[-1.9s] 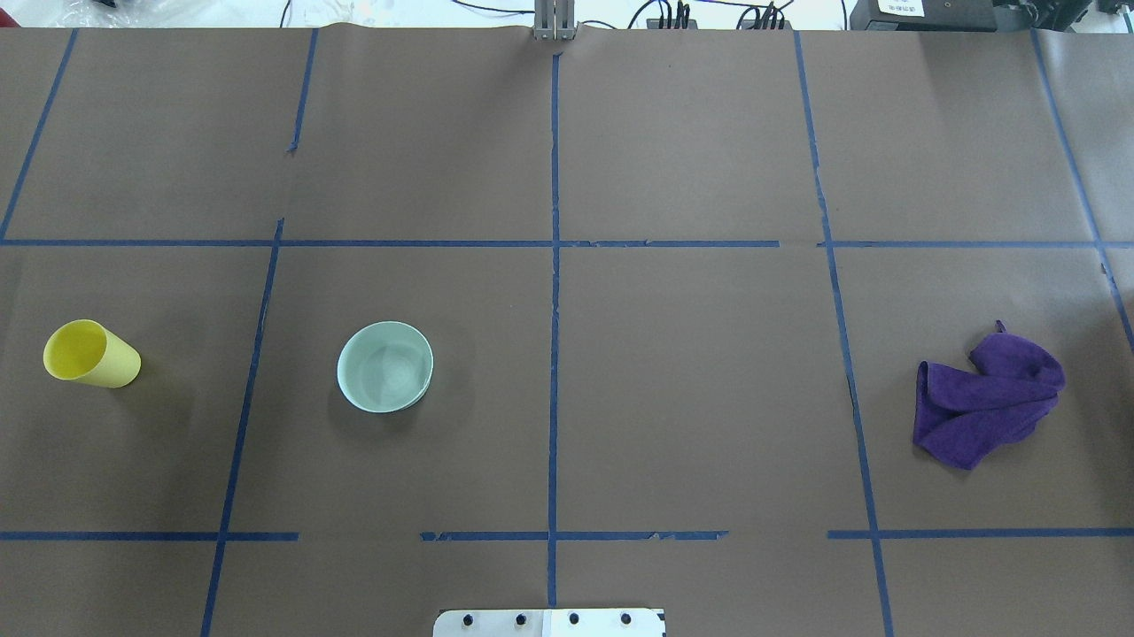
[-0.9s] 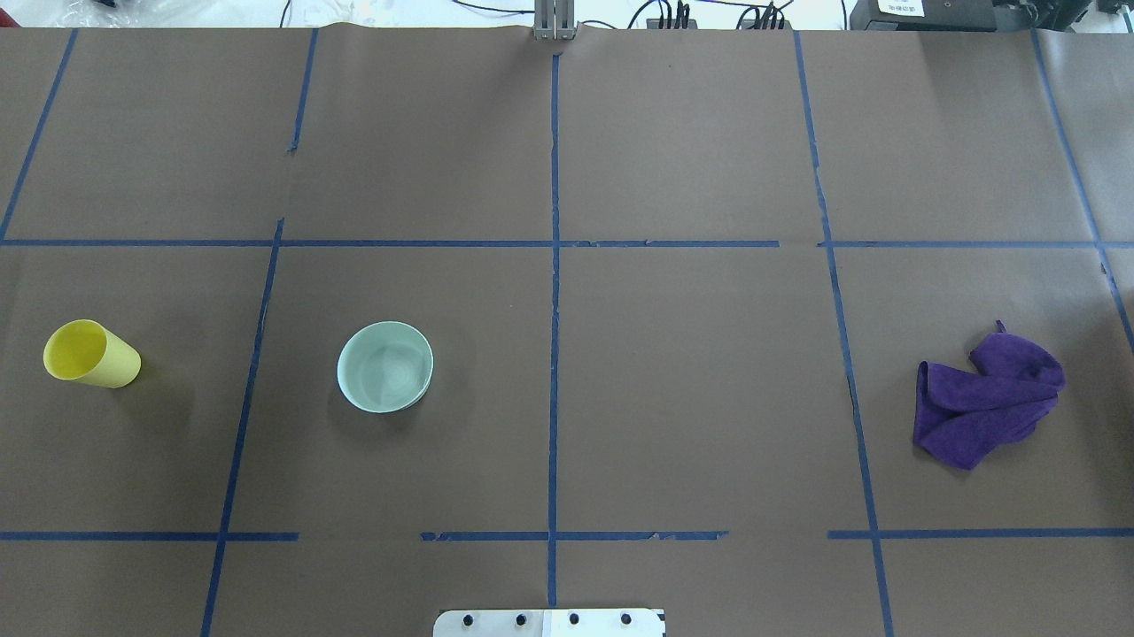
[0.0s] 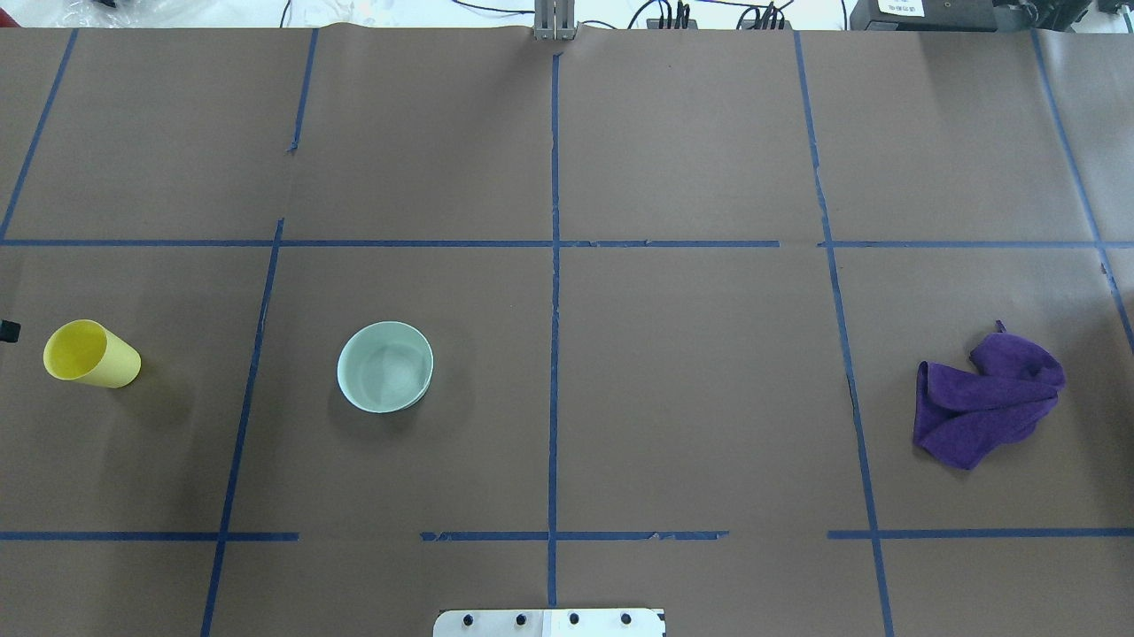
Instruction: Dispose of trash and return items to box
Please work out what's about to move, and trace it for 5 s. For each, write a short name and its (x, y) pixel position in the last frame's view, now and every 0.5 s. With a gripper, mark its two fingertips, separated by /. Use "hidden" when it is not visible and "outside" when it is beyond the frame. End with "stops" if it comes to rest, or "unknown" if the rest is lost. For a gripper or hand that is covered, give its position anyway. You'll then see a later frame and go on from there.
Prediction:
yellow cup: (90, 354) (90, 354) (90, 354) (90, 354) (90, 354) (93, 353) (96, 351) (97, 342) (69, 320) (14, 269) hidden
robot's left gripper: outside/(15, 332) outside/(49, 335) (17, 345)/(71, 347) (33, 350)/(78, 352) (51, 353)/(71, 354) (60, 358)/(79, 359) (74, 357)/(76, 357) (74, 340)/(76, 341) (51, 322)/(53, 322) outside outside
robot's right gripper: outside outside outside outside outside outside outside outside outside (1073, 304)/(1132, 316) (1026, 358)/(1090, 372)

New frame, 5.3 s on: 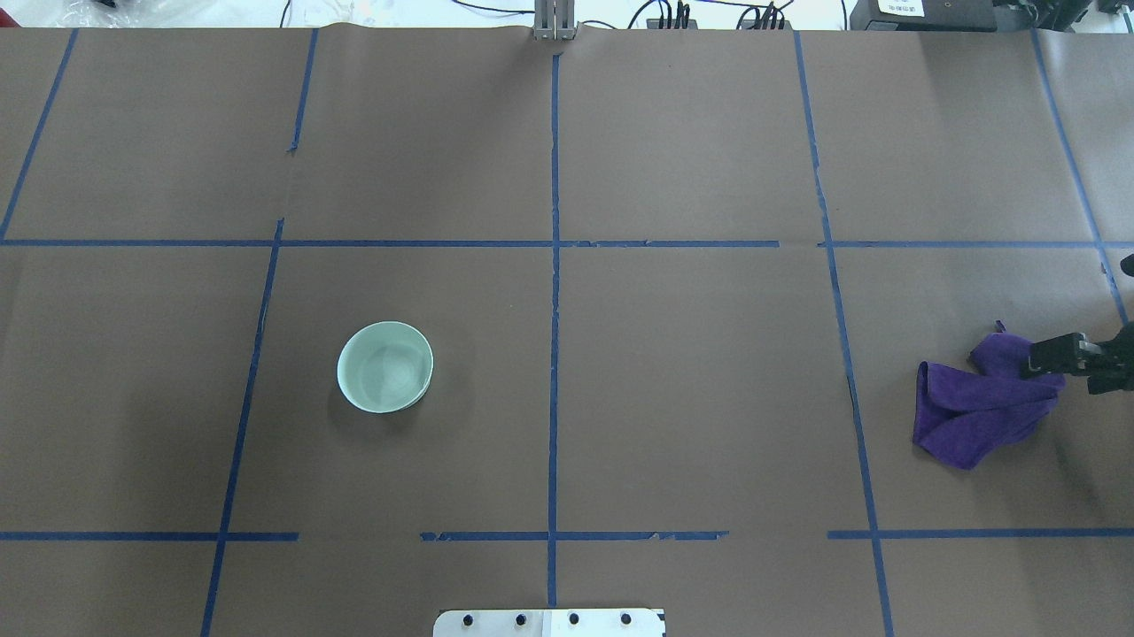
purple cloth: (987, 398) (989, 398) (1016, 386) (1046, 373) (1080, 355) (1125, 324) hidden hidden hidden hidden hidden
robot's left gripper: outside outside outside outside outside outside outside outside outside outside outside/(24, 255)
robot's right gripper: (1007, 389)/(1072, 402) (1004, 411)/(1069, 423) (1028, 415)/(1045, 418) (1052, 390)/(1056, 391) (1126, 342)/(1131, 342) outside outside outside outside outside outside

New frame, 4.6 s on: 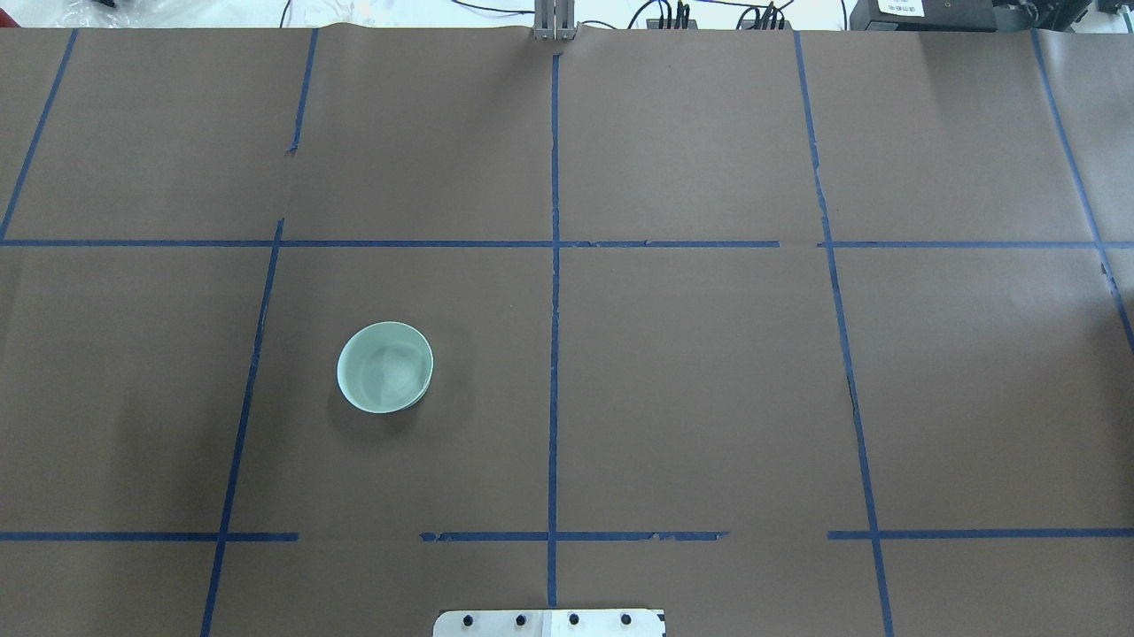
pale green bowl: (385, 366) (385, 366) (385, 366) (385, 366) (385, 366) (385, 366) (375, 356) (343, 323) (311, 290) (228, 256) (110, 223)
robot's left gripper: outside outside/(55, 260) (160, 295)/(218, 283) (249, 339)/(307, 324) (291, 366)/(352, 352) (310, 377)/(367, 366) (335, 375)/(350, 372) (344, 367)/(346, 367) (289, 310)/(291, 310) (198, 257)/(201, 257) (86, 204)/(88, 204)

